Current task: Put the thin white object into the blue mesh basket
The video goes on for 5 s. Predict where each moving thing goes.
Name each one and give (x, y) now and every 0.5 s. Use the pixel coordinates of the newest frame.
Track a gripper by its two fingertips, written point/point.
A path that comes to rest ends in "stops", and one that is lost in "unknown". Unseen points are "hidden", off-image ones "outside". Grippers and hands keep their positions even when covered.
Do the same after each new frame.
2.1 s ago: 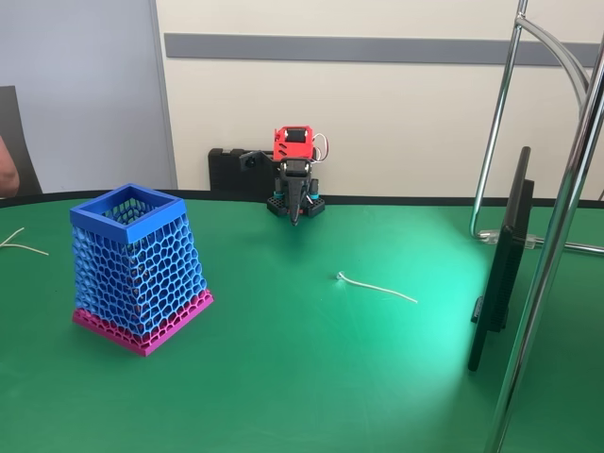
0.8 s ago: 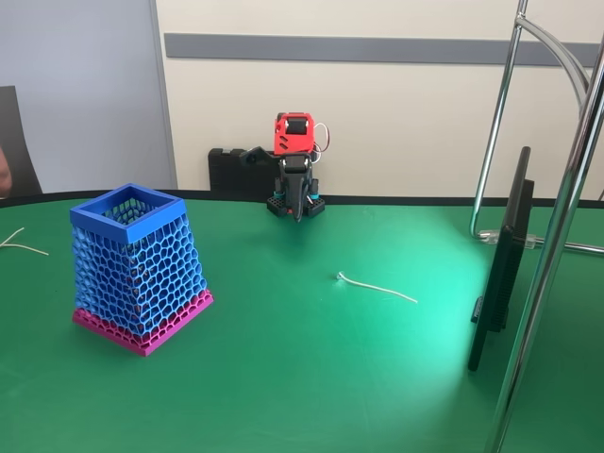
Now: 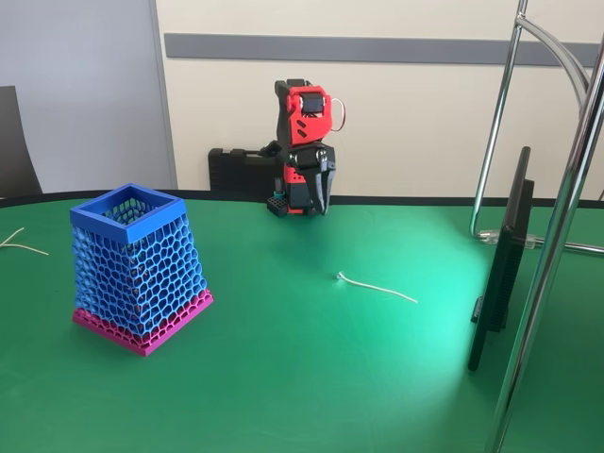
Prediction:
black robot gripper: (323, 214)/(326, 214) (333, 226)/(336, 226) (341, 241)/(343, 240) (345, 255)/(348, 255) (346, 263)/(351, 260) (343, 271)/(352, 266) (341, 273)/(350, 269) (338, 275)/(347, 271) (334, 277)/(343, 272) (337, 277)/(345, 273) (339, 276)/(347, 272)

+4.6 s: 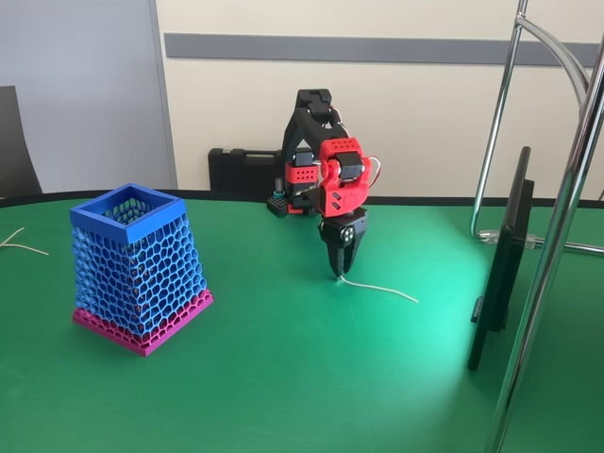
thin white cord with knotted end: (378, 288) (378, 288) (378, 288) (378, 288) (378, 288) (377, 288) (376, 288) (376, 285) (376, 283) (367, 258) (308, 212)
black robot gripper: (338, 277)/(346, 273) (339, 276)/(347, 272) (341, 275)/(348, 272) (341, 276)/(348, 273) (341, 277)/(347, 274) (341, 279)/(346, 276) (341, 283)/(346, 279) (341, 280)/(345, 277) (341, 276)/(345, 273) (330, 252)/(335, 249) (270, 213)/(277, 210)

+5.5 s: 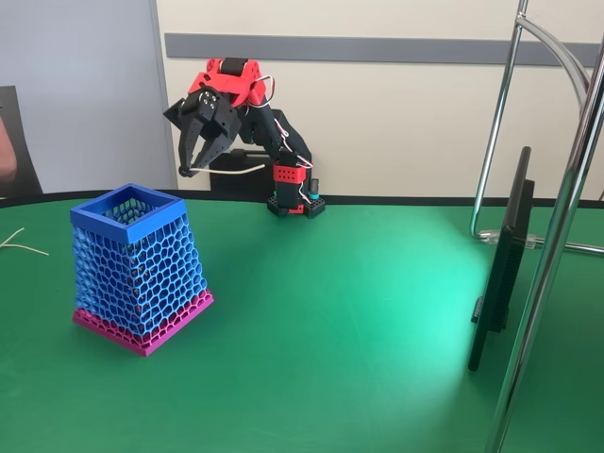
thin white cord with knotted end: (223, 172) (190, 181) (157, 190) (141, 188) (129, 184) (119, 187) (118, 207) stops
black robot gripper: (184, 175)/(192, 173) (156, 179)/(164, 177) (127, 183)/(137, 180) (113, 169)/(129, 177) (103, 151)/(126, 171) (95, 130)/(123, 161) (117, 117)/(137, 142) (169, 135)/(180, 144) (225, 156)/(228, 155) (263, 177)/(266, 176) (280, 194)/(282, 194)

